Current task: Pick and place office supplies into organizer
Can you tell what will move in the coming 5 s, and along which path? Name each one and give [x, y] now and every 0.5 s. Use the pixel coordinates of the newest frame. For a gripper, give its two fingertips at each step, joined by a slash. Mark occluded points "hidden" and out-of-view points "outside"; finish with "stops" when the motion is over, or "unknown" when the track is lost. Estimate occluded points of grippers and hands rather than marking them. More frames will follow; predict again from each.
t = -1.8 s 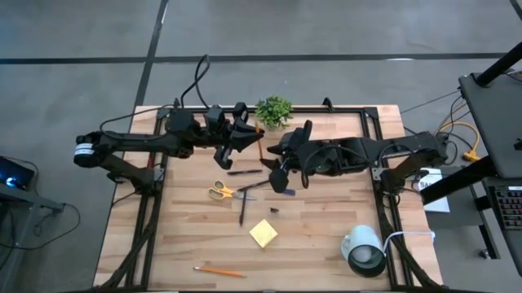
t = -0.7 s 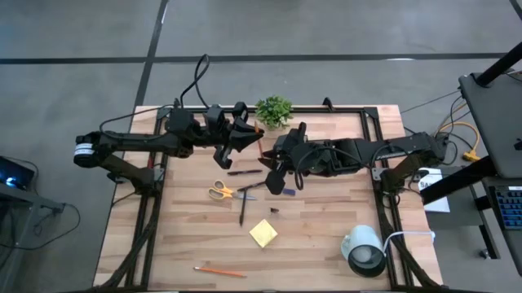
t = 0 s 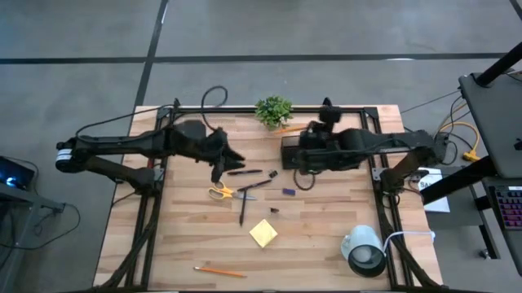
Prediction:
orange pencil: [292, 129] [296, 122] [306, 127] [308, 140] [306, 142] stops
robot's left gripper: [244, 158]/[244, 163] [226, 172]/[228, 175] [223, 172]/[224, 176] [224, 172]/[225, 176] [224, 172]/[225, 176] [224, 173]/[225, 176] [223, 176]/[224, 180] stops
robot's right gripper: [313, 126]/[313, 125] [317, 115]/[316, 114] [323, 124]/[322, 123] [327, 132]/[327, 131] [326, 133]/[324, 131] [300, 198]/[300, 193] [289, 203]/[288, 194] [288, 201]/[288, 191] [289, 195]/[290, 190] [287, 193]/[288, 186] [289, 198]/[290, 188]

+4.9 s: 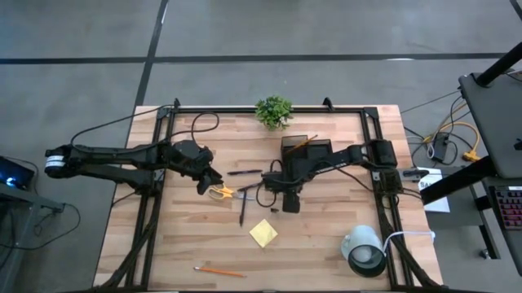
small black binder clip: [274, 210] [274, 210] [274, 210] [274, 210] [274, 210] [274, 210] hidden hidden hidden [263, 168] [265, 167]
robot's left gripper: [222, 177]/[223, 181] [222, 177]/[223, 181] [222, 177]/[223, 181] [223, 176]/[224, 181] [222, 176]/[223, 181] [222, 176]/[223, 181] [223, 176]/[223, 181] [223, 176]/[223, 181] [223, 176]/[224, 181] [240, 164]/[239, 168] [258, 162]/[257, 167]
robot's right gripper: [289, 198]/[290, 188] [289, 196]/[289, 190] [291, 189]/[292, 187] [296, 159]/[297, 156] [296, 158]/[297, 152] [286, 195]/[283, 186] [275, 216]/[275, 206] [276, 213]/[276, 210] [268, 198]/[268, 198] [265, 174]/[265, 174] [267, 168]/[267, 168]

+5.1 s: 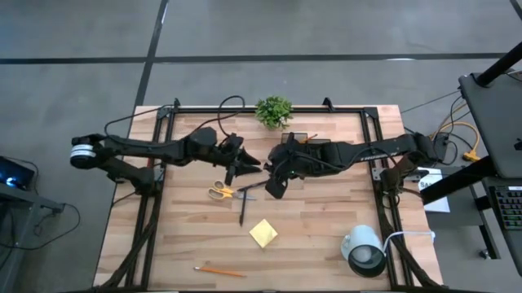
robot's left gripper: [260, 163]/[260, 168] [263, 165]/[263, 167] [265, 161]/[265, 161] [268, 166]/[268, 166] [258, 176]/[258, 176] [241, 180]/[241, 180] stops
robot's right gripper: [267, 168]/[267, 168] [267, 168]/[267, 168] [289, 173]/[290, 172] [294, 167]/[294, 167] [296, 188]/[297, 183] [296, 181]/[292, 173] [293, 183]/[288, 175] [292, 182]/[289, 177] [290, 181]/[289, 180] [296, 157]/[296, 157] [295, 158]/[298, 153]

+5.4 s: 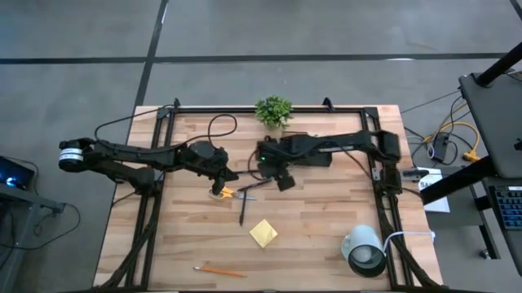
robot's right gripper: [271, 173]/[268, 166] [268, 171]/[265, 166] [275, 176]/[273, 173] [280, 157]/[280, 157] [267, 158]/[266, 156] [271, 164]/[270, 157] [271, 165]/[271, 163] [264, 158]/[263, 152] [272, 163]/[271, 156] [272, 160]/[272, 160] [275, 152]/[275, 152]

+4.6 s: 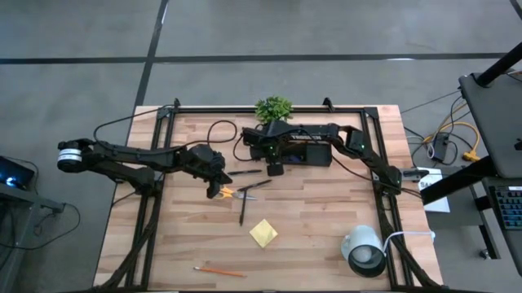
black pen: [254, 186] [254, 186] [254, 186] [254, 186] [254, 186] [254, 186] [252, 182] [249, 178] [246, 155] [263, 134] [273, 132]
robot's left gripper: [233, 181]/[233, 181] [233, 181]/[233, 181] [232, 181]/[232, 181] [233, 181]/[233, 181] [233, 181]/[233, 181] [231, 184]/[231, 184] [231, 184]/[231, 184] [231, 181]/[231, 181] [226, 161]/[226, 161] [235, 147]/[235, 147] [245, 131]/[245, 131]
robot's right gripper: [271, 160]/[271, 160] [279, 153]/[279, 153] [298, 153]/[298, 153] [289, 157]/[289, 157] [269, 184]/[269, 182] [265, 185]/[264, 178] [267, 184]/[266, 183] [259, 179]/[259, 179] [258, 161]/[259, 161] [276, 143]/[277, 142] [296, 140]/[296, 139]

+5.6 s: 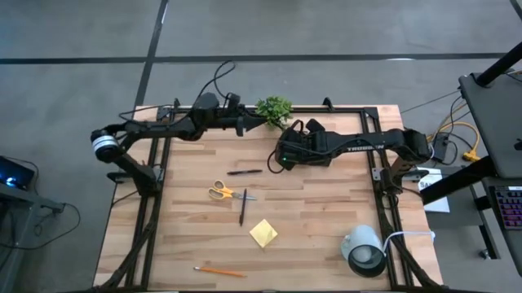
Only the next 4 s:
black pen: [285, 130] [285, 130] [285, 130] [285, 129] [285, 128] [285, 125] [285, 125] [286, 135] [291, 143]
robot's left gripper: [265, 116]/[265, 118] [274, 118]/[274, 120] [277, 121]/[278, 123] [277, 119]/[277, 120] [277, 114]/[277, 114] [278, 111]/[278, 112] [285, 123]/[285, 123] [283, 127]/[285, 131] [251, 146]/[252, 154]
robot's right gripper: [293, 139]/[293, 138] [292, 137]/[292, 137] [292, 136]/[292, 136] [291, 135]/[291, 135] [292, 142]/[295, 139] [315, 159]/[320, 153] [315, 172]/[320, 167] [315, 171]/[319, 166] [284, 184]/[285, 179]

